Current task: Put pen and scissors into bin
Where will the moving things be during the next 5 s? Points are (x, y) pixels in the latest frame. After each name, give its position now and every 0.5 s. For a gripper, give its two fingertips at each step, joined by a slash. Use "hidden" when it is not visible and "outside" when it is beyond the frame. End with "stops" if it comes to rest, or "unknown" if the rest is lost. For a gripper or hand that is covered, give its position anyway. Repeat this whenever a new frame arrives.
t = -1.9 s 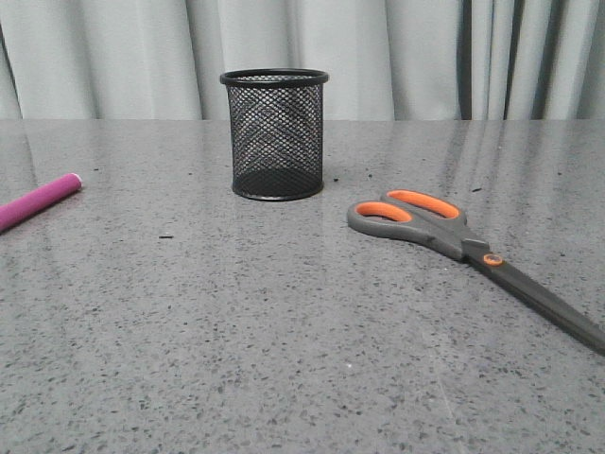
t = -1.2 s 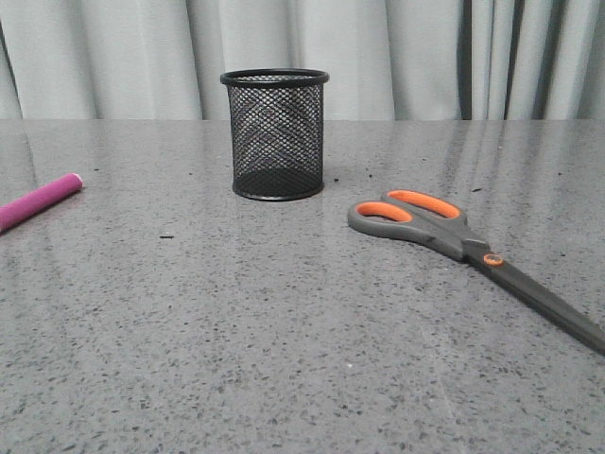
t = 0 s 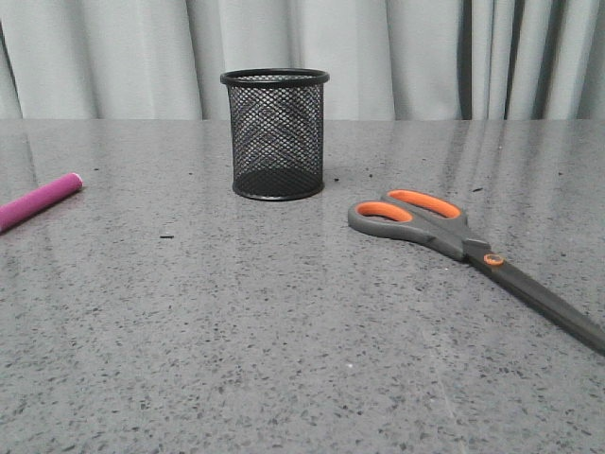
pink pen: (36, 202) (36, 202) (36, 202) (36, 202) (36, 202) (34, 203) (53, 206) hidden hidden (295, 28) (283, 68)
robot's left gripper: outside outside outside outside/(23, 71) (42, 201)/(73, 201) (75, 232)/(102, 234) (114, 232)/(124, 232) outside outside (345, 19)/(353, 16) (339, 41)/(346, 39)

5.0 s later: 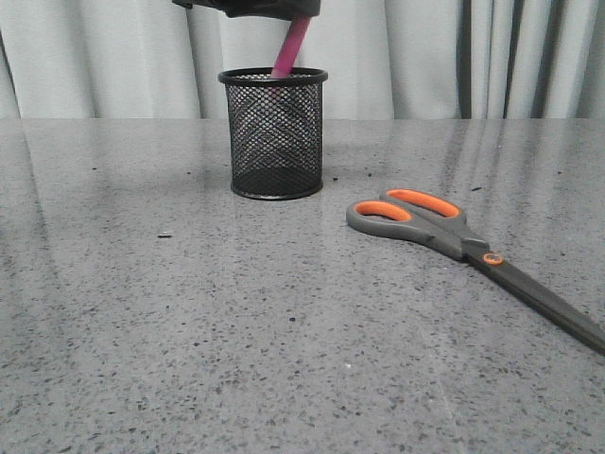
pink pen: (283, 68) (274, 113) stops
grey and orange scissors: (469, 250) (469, 250) (469, 250) (469, 250) (469, 250) (469, 250) (467, 250) (456, 250) (456, 209) (369, 139) (283, 68)
robot's left gripper: (339, 41)/(346, 39) (333, 44)/(364, 34) outside outside stops
robot's right gripper: outside outside outside outside (512, 127)/(554, 120) (424, 227)/(484, 212) (422, 304)/(479, 284) (431, 306)/(459, 296) (417, 126)/(443, 121) outside (233, 39)/(252, 38)

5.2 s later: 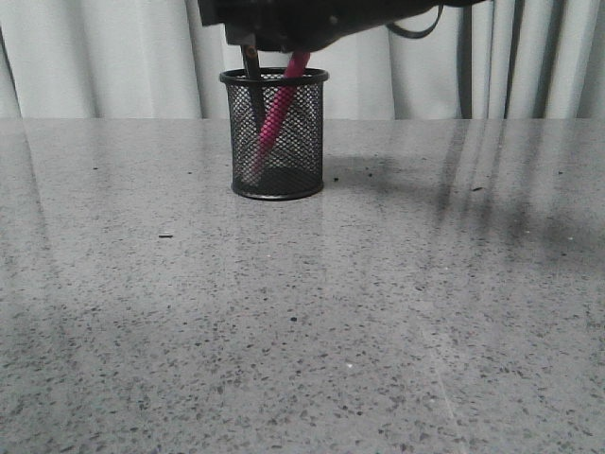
pink pen: (276, 114) (286, 114) (297, 116) (299, 117) (302, 116) stops
grey and orange scissors: (248, 40) (256, 56) (261, 56) (265, 61) (272, 69) (280, 76) stops
black mesh bin: (276, 133) (281, 131) (284, 131) (285, 131) (287, 131) stops
robot's right gripper: (233, 62)/(251, 59) (239, 81)/(257, 78) (244, 79)/(262, 78) (250, 80)/(269, 79) (245, 75)/(278, 74) outside outside stops

